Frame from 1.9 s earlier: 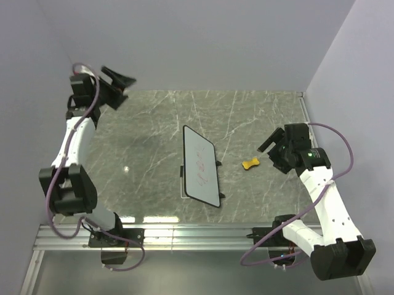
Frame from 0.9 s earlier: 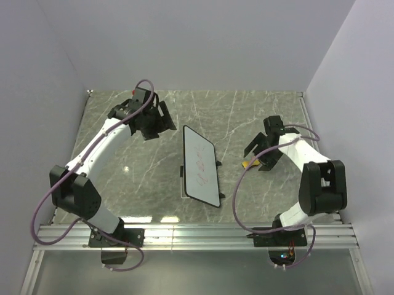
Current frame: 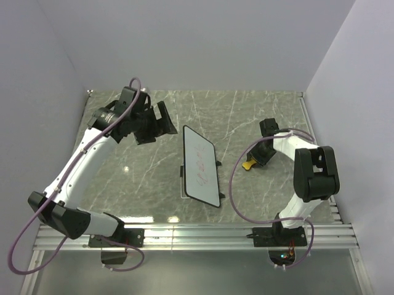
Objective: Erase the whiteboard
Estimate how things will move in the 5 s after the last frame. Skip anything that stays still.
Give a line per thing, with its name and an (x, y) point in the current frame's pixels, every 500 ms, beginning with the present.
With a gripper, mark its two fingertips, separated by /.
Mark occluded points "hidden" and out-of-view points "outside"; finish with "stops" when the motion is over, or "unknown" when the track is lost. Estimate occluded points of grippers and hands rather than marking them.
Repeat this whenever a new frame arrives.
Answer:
yellow bone-shaped eraser: (250, 163) (249, 165) (229, 150) (204, 144) (201, 144) (211, 151) (207, 155) (202, 155) (215, 172) (214, 171) (208, 168)
robot's left gripper: (156, 140)/(176, 131) (174, 165)/(189, 161) (190, 160)/(192, 160) (193, 159)/(193, 159) (192, 160)/(193, 160) (195, 159)/(195, 159) (196, 159)/(196, 159) (195, 160)/(195, 160) (197, 158)/(197, 158) stops
robot's right gripper: (249, 161)/(254, 166) (251, 165)/(251, 165) (227, 148)/(227, 149) (198, 141)/(199, 142) (200, 144)/(202, 145) (212, 153)/(214, 155) (203, 153)/(206, 154) (200, 154)/(202, 155) (218, 175)/(220, 176) (207, 157)/(209, 158) (208, 171)/(211, 173)

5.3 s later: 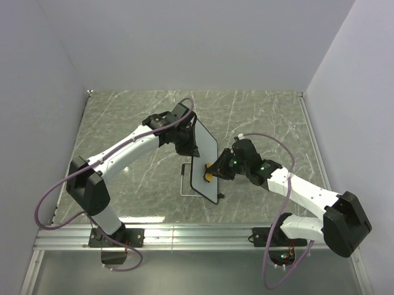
yellow bone-shaped eraser: (208, 173) (206, 170) (199, 164) (203, 167) (216, 175) (217, 177) (210, 171) (207, 174) (209, 176) (226, 179) (244, 182)
robot's right gripper: (207, 171)/(209, 172) (204, 167)/(206, 169) (197, 163)/(199, 164) (196, 165)/(198, 167) (218, 178)/(220, 180) (219, 182)/(222, 184) (211, 171)/(214, 173) (204, 169)/(207, 171) (206, 174)/(209, 176) (220, 181)/(223, 183) (243, 180)/(246, 181)

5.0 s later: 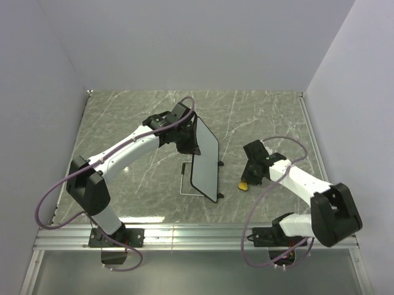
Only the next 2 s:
robot's left gripper: (199, 154)/(200, 154) (191, 160)/(199, 159) (184, 156)/(204, 155) (154, 141)/(175, 136) (131, 144)/(150, 135)
robot's right gripper: (243, 180)/(246, 181) (235, 175)/(253, 182) (239, 146)/(258, 152) (245, 153)/(264, 158) (249, 156)/(267, 162)

